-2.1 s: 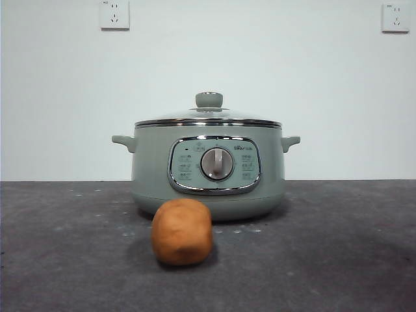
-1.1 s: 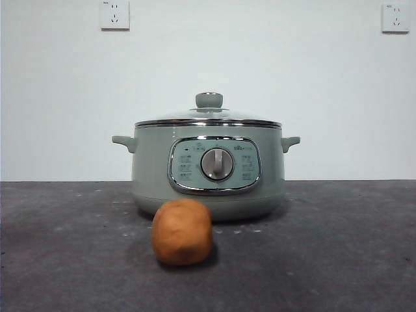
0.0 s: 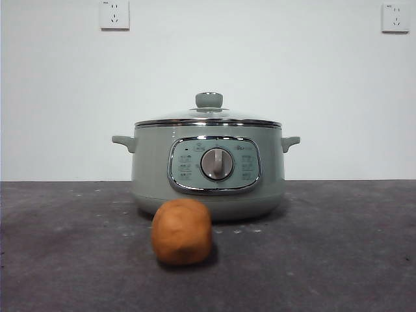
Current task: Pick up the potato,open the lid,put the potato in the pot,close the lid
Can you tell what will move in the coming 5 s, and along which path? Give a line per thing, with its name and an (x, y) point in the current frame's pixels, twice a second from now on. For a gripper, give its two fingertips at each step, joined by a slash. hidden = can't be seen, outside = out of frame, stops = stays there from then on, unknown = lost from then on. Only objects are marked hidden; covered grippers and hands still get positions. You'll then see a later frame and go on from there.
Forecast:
orange-brown potato: (182, 232) (182, 232) (182, 232) (184, 232) (195, 153) hidden hidden hidden hidden hidden hidden
left gripper: outside outside outside outside outside outside (140, 43)/(175, 22) (188, 93)/(227, 83) (193, 108)/(231, 102) (195, 108)/(228, 104) (197, 106)/(222, 103)
right gripper: outside (237, 28)/(300, 84) (176, 131)/(253, 164) (150, 219)/(220, 228) (164, 148)/(229, 158) outside outside outside outside outside outside

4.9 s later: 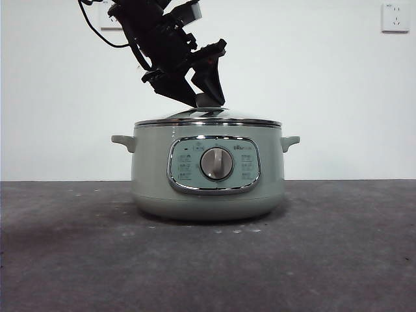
orange-brown potato: hidden hidden hidden hidden (212, 43) (198, 128) hidden hidden hidden hidden hidden
glass pot lid with knob: (208, 114) (206, 108) (154, 7) hidden hidden (16, 0) (17, 0) (26, 1) (65, 5) (146, 34) (200, 91)
left gripper: (198, 108)/(223, 105) (196, 102)/(221, 98) outside outside outside outside outside outside outside (131, 13)/(164, 12) (188, 74)/(215, 73)
right gripper: outside outside outside outside (196, 38)/(233, 49) (183, 132)/(214, 134) (189, 155)/(227, 160) (198, 118)/(252, 123) (237, 0)/(288, 3) outside outside

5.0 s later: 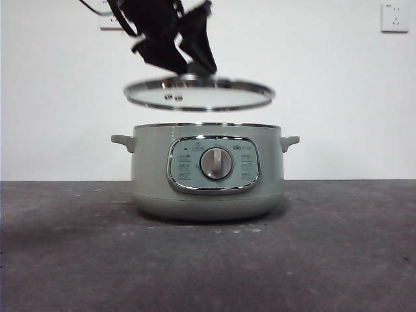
glass pot lid with knob: (200, 90) (206, 108) (208, 114) stops
left gripper: (187, 73)/(215, 72) (195, 98)/(221, 96) (198, 107)/(223, 104) (197, 107)/(228, 103) outside outside outside outside outside outside outside

